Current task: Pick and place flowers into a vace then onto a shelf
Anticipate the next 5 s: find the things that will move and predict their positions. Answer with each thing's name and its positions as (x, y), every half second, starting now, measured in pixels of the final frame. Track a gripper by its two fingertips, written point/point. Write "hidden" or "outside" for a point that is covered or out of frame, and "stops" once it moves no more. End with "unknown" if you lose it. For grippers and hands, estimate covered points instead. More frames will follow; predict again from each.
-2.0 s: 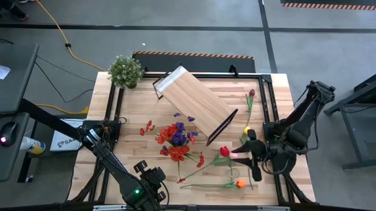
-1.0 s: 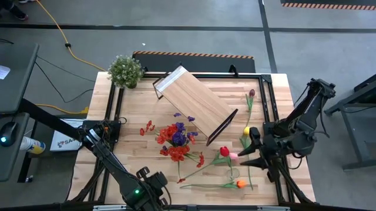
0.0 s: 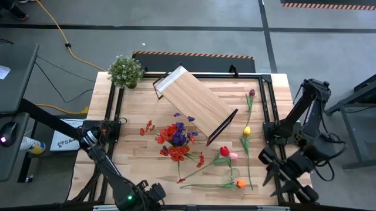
robot's left gripper: (157, 201)/(160, 207) (160, 207)/outside (159, 209)/outside (159, 209)/outside (159, 209)/outside (158, 209)/outside outside (153, 205)/(156, 210) (148, 200)/(151, 207) (147, 197)/(150, 204) (147, 196)/(149, 203)
robot's right gripper: (272, 196)/(265, 188) outside/(270, 204) outside outside outside outside/(236, 205) outside/(234, 208) (226, 210)/(225, 203) (217, 204)/(219, 197) (216, 208)/(219, 202) (219, 210)/(221, 204)

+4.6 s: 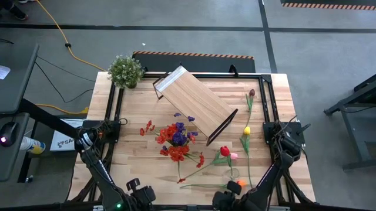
robot's right gripper: (216, 208)/(219, 202) (219, 210)/(221, 204) (226, 207)/(228, 201) (229, 201)/(232, 195) (231, 200)/(234, 195) (233, 198)/(235, 192) (231, 195)/(233, 189) (232, 194)/(234, 189) (233, 193)/(235, 188) (233, 191)/(235, 186) (232, 189)/(234, 183)

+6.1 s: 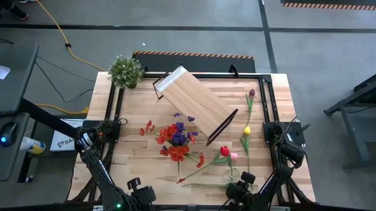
orange tulip: (222, 186) (223, 181) (224, 183) (226, 188) (228, 194) (230, 199) (233, 205) (240, 205) (244, 207) (239, 200) (233, 197)
robot's left gripper: (148, 196)/(150, 203) (148, 196)/(150, 203) (148, 196)/(150, 203) (148, 196)/(150, 203) (151, 201)/(153, 208) outside outside outside outside outside outside
robot's right gripper: (234, 187)/(235, 184) (236, 187)/(236, 187) (238, 187)/(239, 186) (240, 190)/(240, 190) (245, 198)/(245, 197) (244, 207)/(244, 207) (250, 210)/(250, 210) (254, 200)/(254, 200) (255, 202)/(255, 202) (245, 195)/(245, 195) (235, 189)/(235, 189)

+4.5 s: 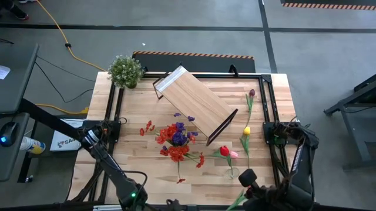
orange tulip: (239, 200) (233, 197) (230, 195) (231, 195) (232, 195) (234, 194) (232, 188) (229, 183) stops
robot's right gripper: (245, 195)/(245, 195) (235, 189)/(235, 189) (232, 186)/(232, 186) (230, 183)/(230, 183) (235, 188)/(235, 188) (237, 189)/(237, 189) (236, 182)/(236, 182) (231, 175)/(231, 175) (230, 173)/(230, 173) stops

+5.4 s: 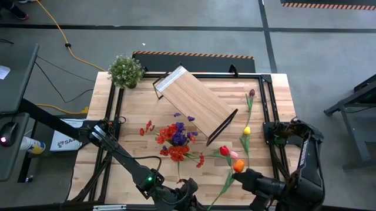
orange tulip: (228, 183) (228, 182) (228, 181) (227, 179) (226, 191) (224, 203) (225, 201) (225, 200) (224, 195) (223, 190) (225, 195)
robot's left gripper: outside (211, 210)/outside (212, 207)/(212, 208) (214, 208)/(214, 210) outside outside outside (214, 210)/outside (214, 210)/outside stops
robot's right gripper: (232, 175)/(232, 174) (240, 184)/(238, 182) (244, 192)/(245, 188) (255, 197)/(257, 188) (260, 208)/(256, 194) (246, 209)/(242, 194) (229, 210)/(223, 195) outside/(216, 194) (221, 208)/(216, 196) (217, 201)/(215, 196) (216, 199)/(216, 199)

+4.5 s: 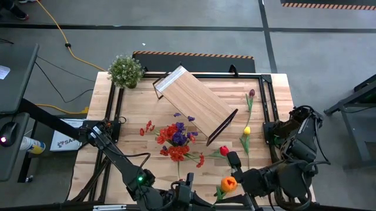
orange tulip: (223, 190) (225, 195) (226, 196) (239, 194) (259, 186) (266, 183) (264, 181) (261, 178) (259, 179) (250, 183) (238, 182)
robot's left gripper: (215, 209)/outside (216, 208)/(215, 210) (215, 204)/outside (215, 204)/outside (215, 204)/outside (215, 204)/outside (215, 204)/outside (215, 204)/outside (215, 207)/outside (214, 209)/outside outside
robot's right gripper: (217, 201)/(215, 196) (216, 199)/(216, 199) (219, 201)/(219, 200) (231, 197)/(231, 197) (251, 187)/(251, 187) (258, 181)/(258, 181) (258, 176)/(258, 175) (255, 174)/(254, 174) (253, 176)/(253, 175) (244, 178)/(244, 178) (236, 177)/(236, 176)

